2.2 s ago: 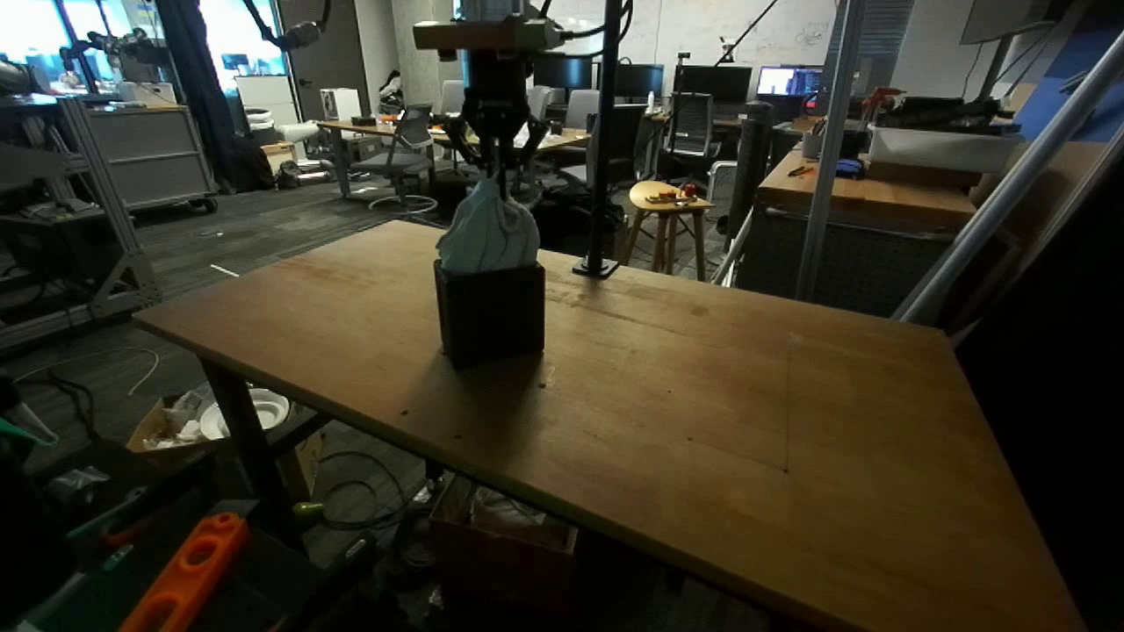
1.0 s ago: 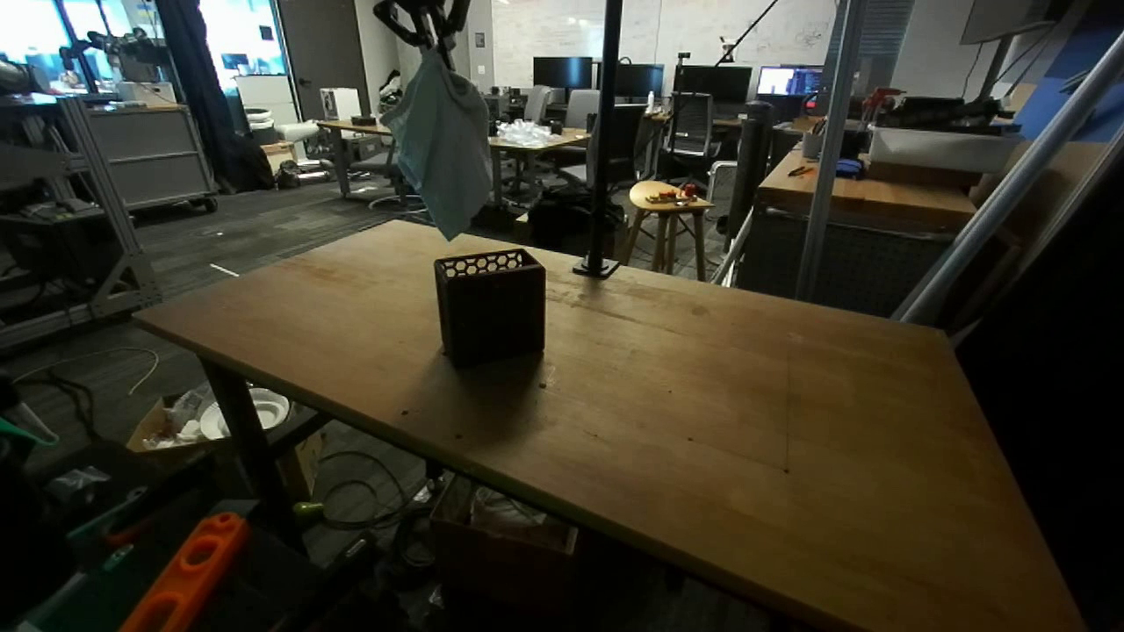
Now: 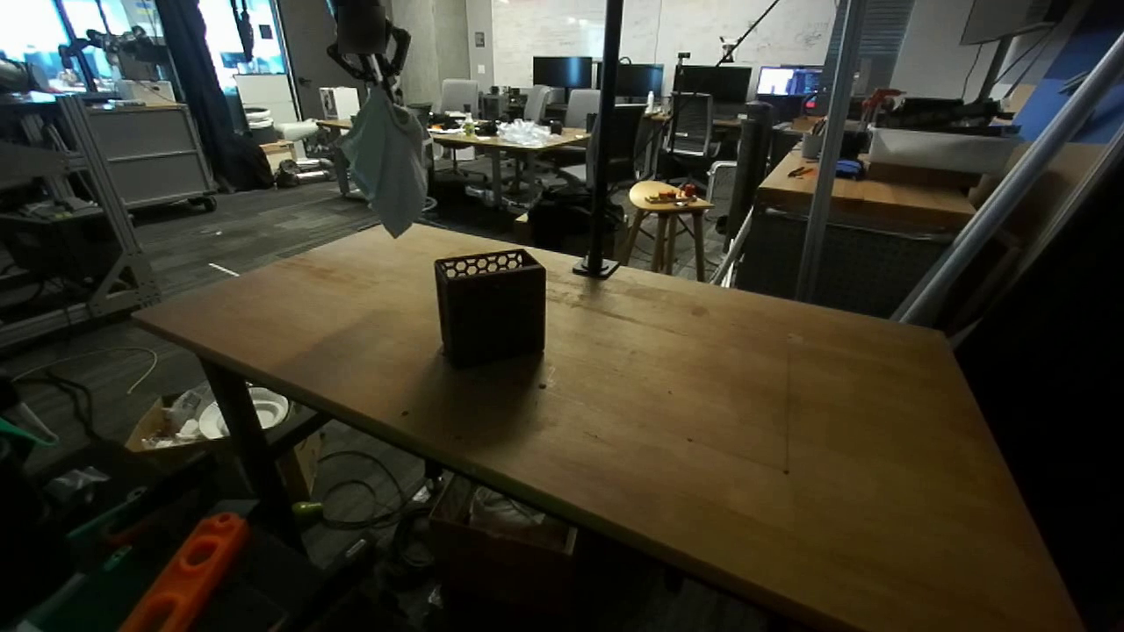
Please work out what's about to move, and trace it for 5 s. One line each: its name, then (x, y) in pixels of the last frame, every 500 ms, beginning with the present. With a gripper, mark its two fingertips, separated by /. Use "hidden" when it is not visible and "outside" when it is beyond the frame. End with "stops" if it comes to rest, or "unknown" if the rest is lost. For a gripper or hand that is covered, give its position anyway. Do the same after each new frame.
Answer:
light blue cloth: (386, 162) (373, 196) (357, 207) (341, 202) (326, 199) (318, 218) (326, 244) (328, 256) (333, 262) (342, 268) (352, 274)
gripper: (397, 103)/(390, 105) (388, 149)/(382, 150) (366, 159)/(359, 159) (337, 146)/(331, 146) (332, 148)/(326, 147) (330, 176)/(324, 175) (336, 216)/(330, 214) (336, 224)/(330, 222) (351, 236)/(345, 234) (371, 251)/(365, 249) (390, 267)/(384, 263)

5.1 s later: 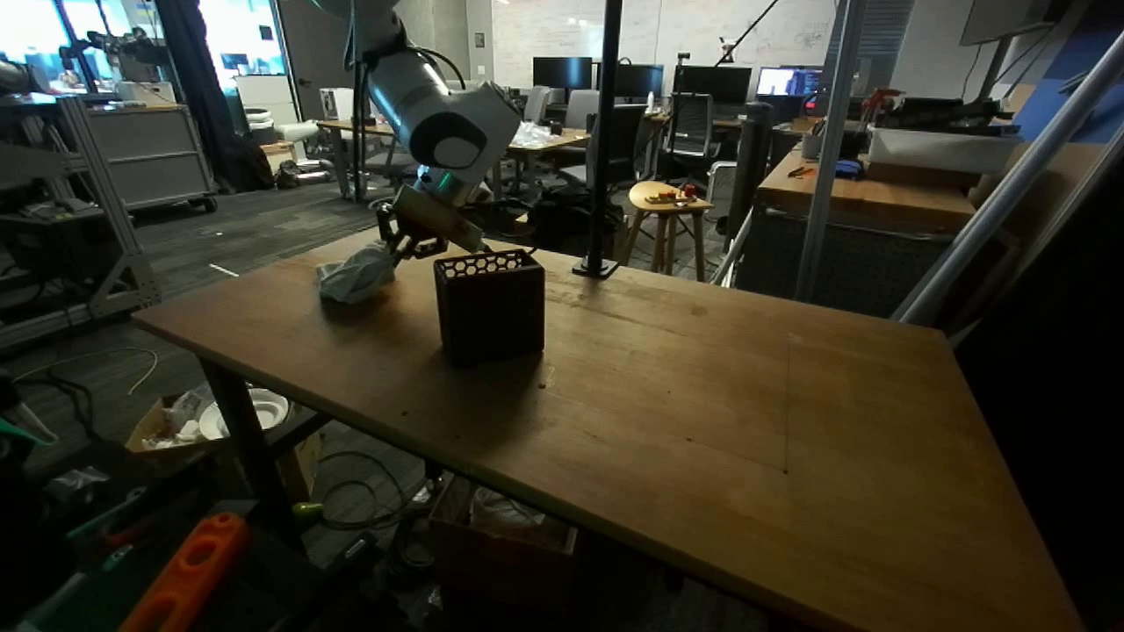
light blue cloth: (355, 276) (356, 276) (363, 281) (372, 290) stops
gripper: (393, 268)/(387, 265) (395, 269)/(389, 266) (416, 280)/(410, 276) (430, 295)/(419, 288) (454, 281)/(415, 265) (466, 206)/(415, 199) (434, 201)/(383, 196) (418, 220)/(367, 215) (418, 252)/(367, 245) (419, 260)/(369, 252) (415, 270)/(364, 260)

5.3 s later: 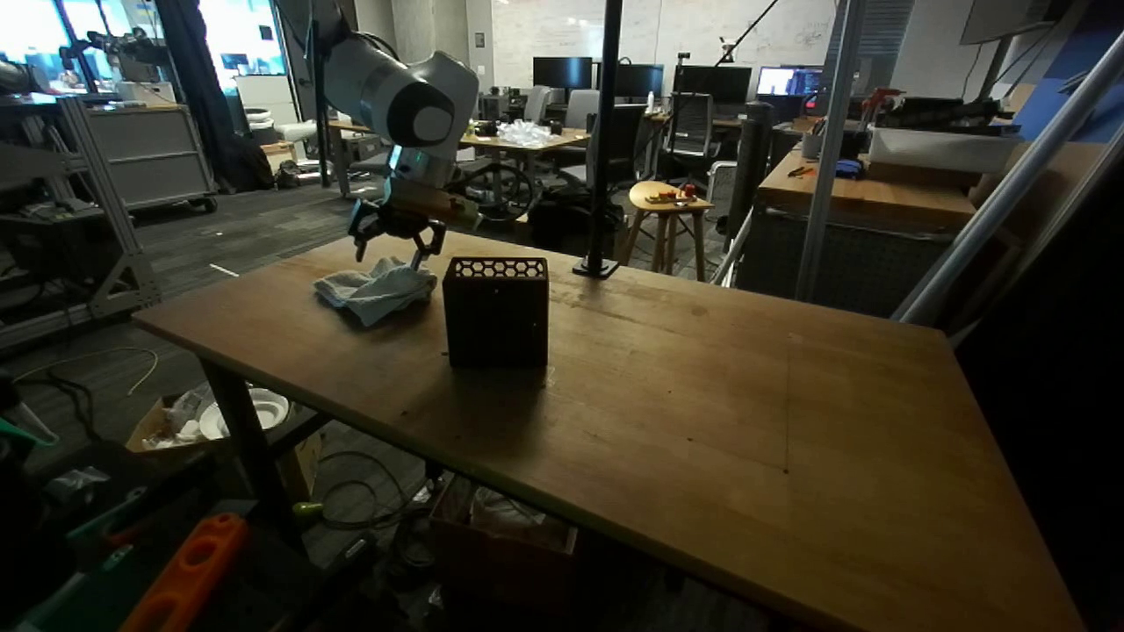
gripper: (412, 274)/(361, 264) (408, 277)/(357, 267) (405, 277)/(355, 267) (403, 283)/(352, 273) (403, 287)/(352, 276) (405, 287)/(353, 274) (402, 289)/(349, 275) (390, 302)/(336, 285) (376, 314)/(322, 295) (370, 306)/(313, 288) (367, 295)/(309, 278)

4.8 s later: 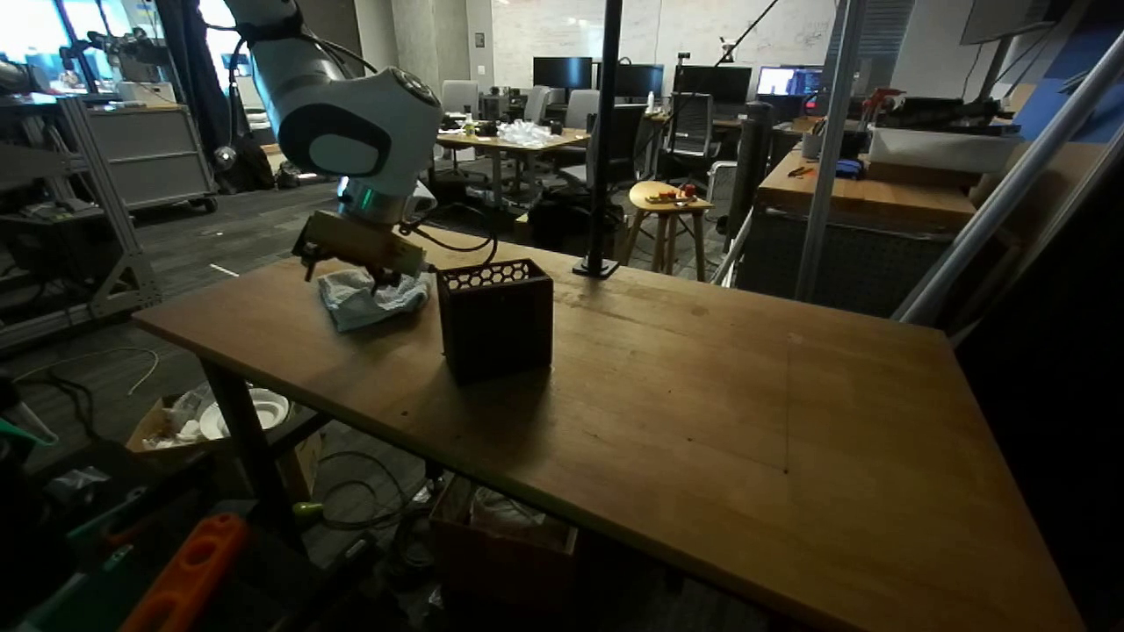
gripper: (367, 300)/(309, 283) (366, 291)/(306, 275) (364, 287)/(304, 271) (369, 276)/(310, 261) (375, 271)/(317, 258) (370, 263)/(337, 257) (359, 254)/(358, 254) (375, 240)/(374, 240) (377, 242)/(377, 242) (394, 260)/(394, 260) (389, 282)/(389, 282)

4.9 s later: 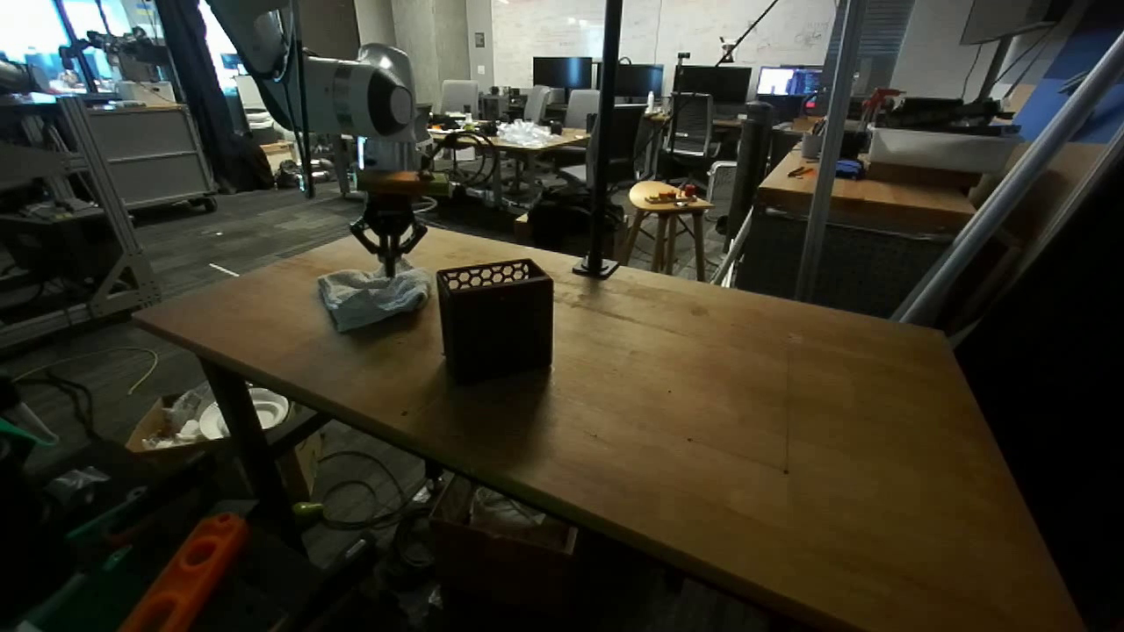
light blue cloth: (372, 295) (371, 297) (374, 301) (384, 310) (392, 320) (393, 322) (393, 321) (393, 321) (396, 321) (397, 316) (392, 298)
gripper: (391, 279)/(390, 279) (380, 294)/(379, 294) (383, 296)/(383, 296) (396, 305)/(396, 305) (415, 318)/(415, 318) (421, 298)/(420, 298) (421, 282)/(421, 282) (433, 303)/(432, 303) (438, 311)/(438, 311) (438, 305)/(437, 306) (421, 288)/(420, 288)

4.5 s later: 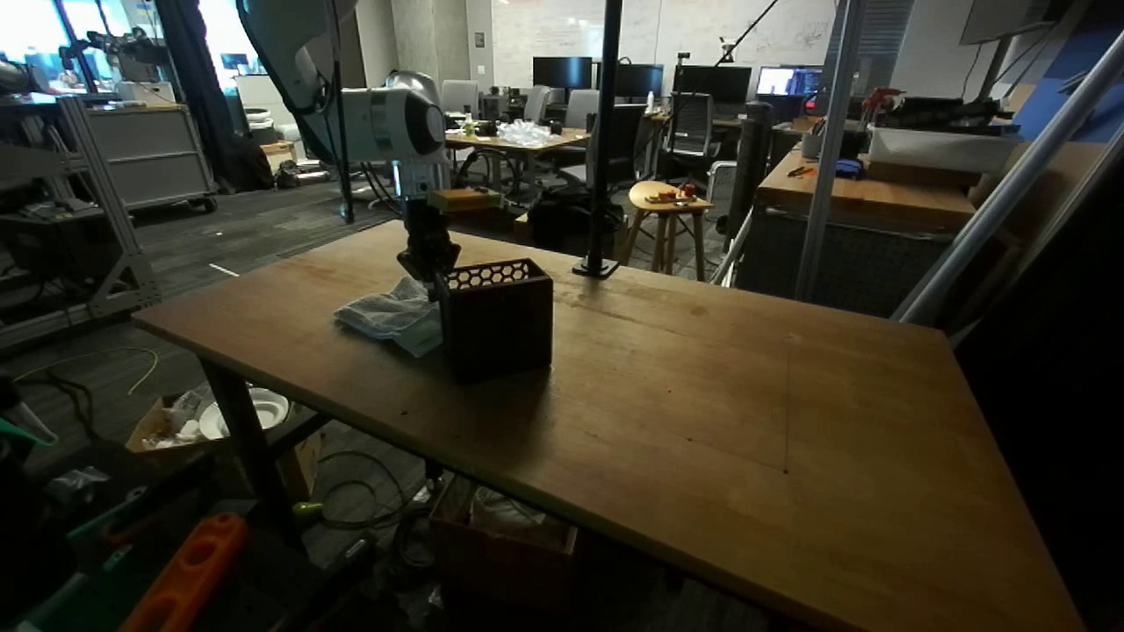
gripper: (437, 305)/(437, 305) (420, 287)/(419, 287) (406, 271)/(406, 271) (403, 270)/(402, 271) (401, 283)/(401, 283) (405, 290)/(404, 290) (408, 277)/(408, 277) (412, 290)/(411, 290) (401, 311)/(401, 311) (390, 310)/(390, 310) (384, 296)/(384, 296)

